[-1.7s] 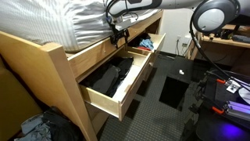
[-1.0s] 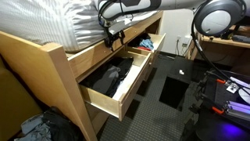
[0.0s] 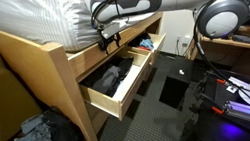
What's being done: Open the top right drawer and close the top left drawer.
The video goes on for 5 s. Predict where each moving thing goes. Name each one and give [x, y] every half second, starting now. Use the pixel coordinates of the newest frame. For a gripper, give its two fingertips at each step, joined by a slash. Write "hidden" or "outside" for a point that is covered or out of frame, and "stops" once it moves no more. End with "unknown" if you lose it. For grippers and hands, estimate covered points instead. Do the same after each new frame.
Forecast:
gripper: [118, 47]/[108, 54] [118, 47]/[108, 54] [119, 50]/[110, 57] [121, 56]/[112, 63] [120, 57]/[111, 64] [117, 47]/[106, 54] [111, 31]/[98, 36] [109, 10]/[96, 17] [109, 10]/[96, 18] [105, 14]/[92, 21] [106, 13]/[94, 21]

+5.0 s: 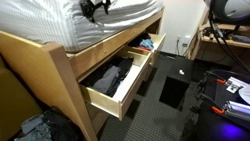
gripper: [106, 13]/[94, 21] [105, 13]/[95, 22] [107, 19]/[98, 28] [107, 23]/[99, 32] [102, 23]/[96, 33] [103, 23]/[96, 33] [101, 25]/[96, 36] [92, 40]/[88, 53] [93, 39]/[87, 53] [97, 38]/[88, 51] [104, 51]/[97, 63]

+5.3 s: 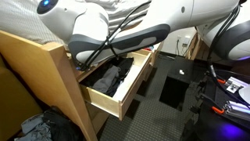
gripper: [98, 55]/[91, 68] [98, 66]/[94, 80] [100, 68]/[97, 82] [101, 73]/[99, 88] [94, 97]/[96, 114] [92, 95]/[95, 113] [74, 91]/[78, 113] [73, 78]/[71, 102] [95, 53]/[89, 70] [93, 42]/[82, 58] [100, 37]/[89, 52]

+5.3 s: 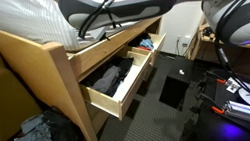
gripper: [119, 26]/[108, 39] [122, 33]/[113, 48] [112, 47]/[104, 62] [105, 49]/[97, 63] [105, 49]/[97, 63] [108, 69]/[103, 85] [125, 84]/[123, 100] [140, 88]/[140, 104] [142, 91]/[142, 106] [130, 99]/[125, 114] [126, 94]/[118, 106]

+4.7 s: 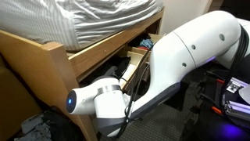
wooden drawer with dark clothes: [114, 81] [112, 80] [112, 80] [111, 79] [110, 78] [109, 78] [109, 78] [109, 77] [109, 77] [108, 77] [106, 75]
gripper: [127, 96]/[121, 110] [126, 95]/[117, 105] [126, 97]/[114, 103] [126, 99]/[114, 103] [123, 95]/[110, 96] [126, 82]/[114, 78] [123, 86]/[110, 84] [123, 86]/[110, 85] [124, 87]/[112, 87] [126, 88]/[113, 89] [108, 85]/[94, 85]

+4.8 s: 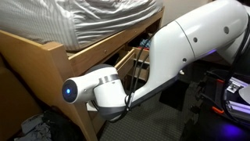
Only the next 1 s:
gripper: [118, 87]/[105, 87] [102, 82]/[87, 82] [105, 83]/[91, 85]

